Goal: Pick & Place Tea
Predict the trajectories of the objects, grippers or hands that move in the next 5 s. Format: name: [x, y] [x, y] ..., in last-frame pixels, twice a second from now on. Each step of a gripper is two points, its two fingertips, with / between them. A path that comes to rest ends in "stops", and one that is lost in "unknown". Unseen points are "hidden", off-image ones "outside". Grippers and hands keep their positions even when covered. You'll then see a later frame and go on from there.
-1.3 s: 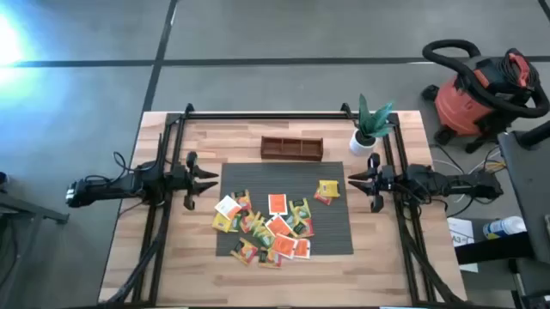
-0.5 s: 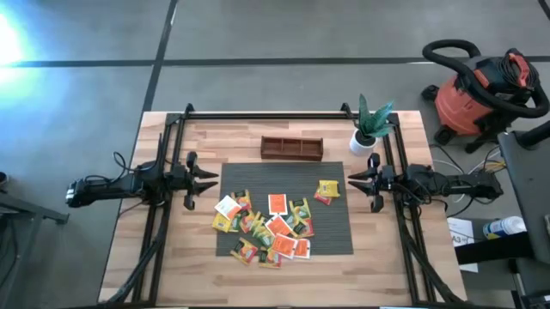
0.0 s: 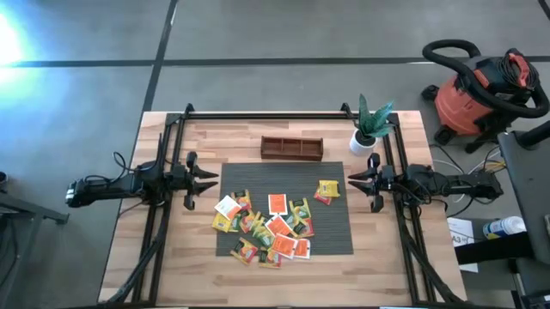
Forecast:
robot's right gripper: [347, 182]/[347, 178] [347, 182]/[347, 178] [347, 182]/[347, 178] [348, 179]/[348, 176] [350, 163]/[350, 162] [361, 145]/[361, 145] [342, 165]/[342, 166] [330, 189]/[331, 189] [332, 192]/[337, 190] [335, 199]/[338, 189] [330, 197]/[333, 186]

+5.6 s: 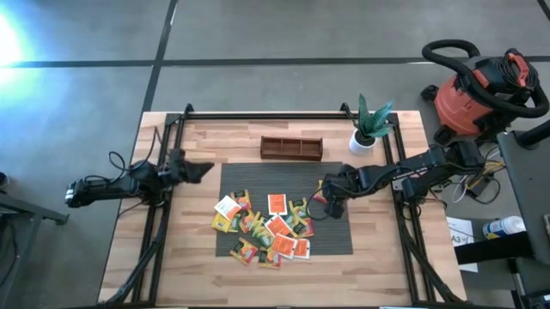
white and orange tea packet: [228, 207] [228, 207] [228, 207] [228, 207] [228, 207] [228, 207] [232, 206] [237, 205] [242, 203] [247, 202] [250, 202]
robot's left gripper: [217, 165]/[215, 164] [210, 148]/[209, 147] [236, 153]/[238, 155] [233, 162]/[236, 164] [219, 193]/[221, 195] [216, 205]/[219, 206] [225, 207]/[227, 209] [231, 205]/[233, 207] [237, 202]/[239, 203] [242, 202]/[244, 203] [246, 202]/[248, 204]
robot's right gripper: [328, 198]/[333, 188] [325, 195]/[332, 188] [328, 188]/[336, 184] [326, 191]/[334, 186] [310, 180]/[317, 177] [303, 175]/[310, 174] [295, 178]/[302, 179] [265, 195]/[272, 195] [250, 201]/[256, 199] stops

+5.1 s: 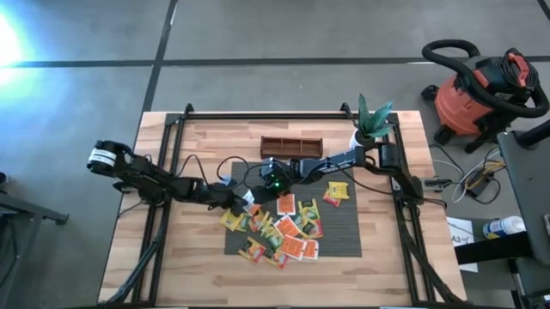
white and orange tea packet: [250, 203] [250, 203] [253, 190] [259, 145] [253, 141] [250, 141] [252, 147] [255, 154] [261, 155] [268, 154] [276, 149]
robot's left gripper: [246, 202]/[248, 204] [246, 201]/[248, 203] [251, 186]/[252, 187] [233, 153]/[234, 153] [238, 147]/[240, 150] [248, 143]/[248, 146] [260, 149]/[260, 150] [258, 158]/[259, 158] [264, 161]/[264, 161] [271, 158]/[271, 158] [272, 158]/[272, 158]
robot's right gripper: [255, 203]/[259, 202] [257, 203]/[257, 203] [262, 190]/[262, 190] [268, 149]/[268, 149] [261, 144]/[261, 144] [259, 145]/[259, 145] [266, 148]/[267, 147] [267, 145]/[271, 139] [270, 150]/[270, 141] [272, 152]/[273, 145] [273, 153]/[273, 150]

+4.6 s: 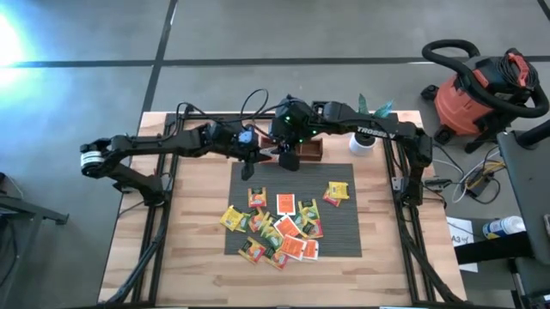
white and orange tea packet: [269, 154] [278, 148] [287, 142] [299, 142] [307, 144] [309, 145] [309, 144] stops
robot's left gripper: [271, 158]/[271, 158] [271, 158]/[272, 158] [262, 150]/[264, 156] [247, 159]/[250, 164] [235, 156]/[238, 161] [235, 156]/[238, 160] [235, 156]/[238, 160] [234, 156]/[238, 160] [235, 160]/[238, 164] [239, 190]/[242, 194] [248, 204]/[251, 208]
robot's right gripper: [273, 153]/[273, 146] [273, 151]/[273, 151] [287, 142]/[287, 142] [307, 139]/[307, 139] [309, 143]/[309, 143] [308, 141]/[308, 141] [308, 139]/[308, 139] [308, 135]/[309, 130] [298, 135]/[300, 128] [281, 169]/[284, 164] [271, 186]/[274, 183]

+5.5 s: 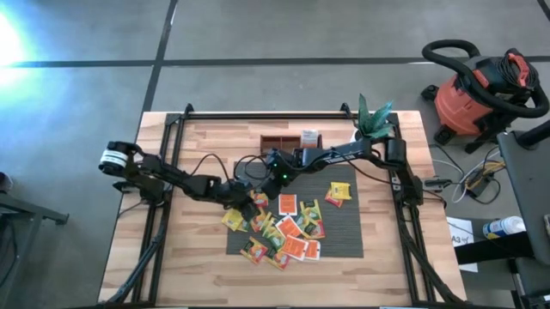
orange and green tea packet: [260, 197] [263, 198] [262, 198] [266, 173] [270, 147] [270, 137] stops
robot's left gripper: [252, 202]/[256, 207] [255, 202]/[259, 206] [255, 201]/[259, 205] [252, 198]/[256, 202] [241, 178]/[246, 183] [239, 180]/[244, 184] [239, 179]/[244, 183] [239, 179]/[244, 183] [239, 179]/[244, 183] [240, 185]/[244, 190] [230, 217]/[232, 223]
robot's right gripper: [267, 190]/[271, 186] [264, 190]/[268, 186] [263, 196]/[267, 193] [261, 180]/[261, 180] [272, 133]/[272, 133] [269, 133]/[269, 133] [269, 134]/[269, 134] [267, 135]/[267, 135] [270, 137]/[271, 135] [271, 128]/[273, 122] [274, 171]/[276, 167]

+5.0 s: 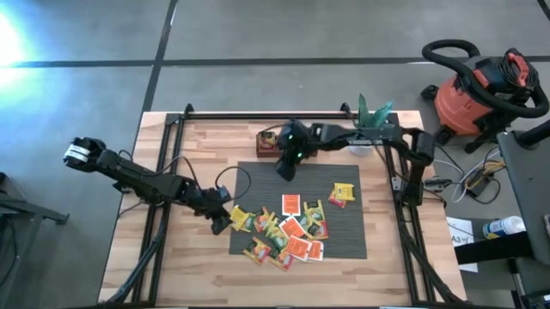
yellow tea packet: [237, 218] [243, 217] [251, 210] [251, 208] [252, 206] [252, 204] [254, 193] [256, 169] [258, 144] [260, 130] [260, 131]
dark grey placemat: [298, 209] [302, 209] stops
robot's left gripper: [230, 217]/[232, 223] [234, 218]/[237, 223] [241, 210]/[245, 214] [242, 208]/[246, 213] [244, 204]/[248, 209] [245, 201]/[249, 206] [246, 196]/[250, 201] [238, 167]/[242, 169] [240, 141]/[240, 139] [237, 125]/[235, 120] [248, 125]/[246, 119]
robot's right gripper: [274, 171]/[276, 167] [255, 193]/[258, 190] [257, 207]/[260, 205] [258, 201]/[262, 198] [261, 202]/[264, 199] [255, 200]/[258, 198] [257, 191]/[257, 191] [264, 158]/[264, 158] [259, 139]/[259, 139] [264, 134]/[264, 134] [264, 134]/[264, 134]

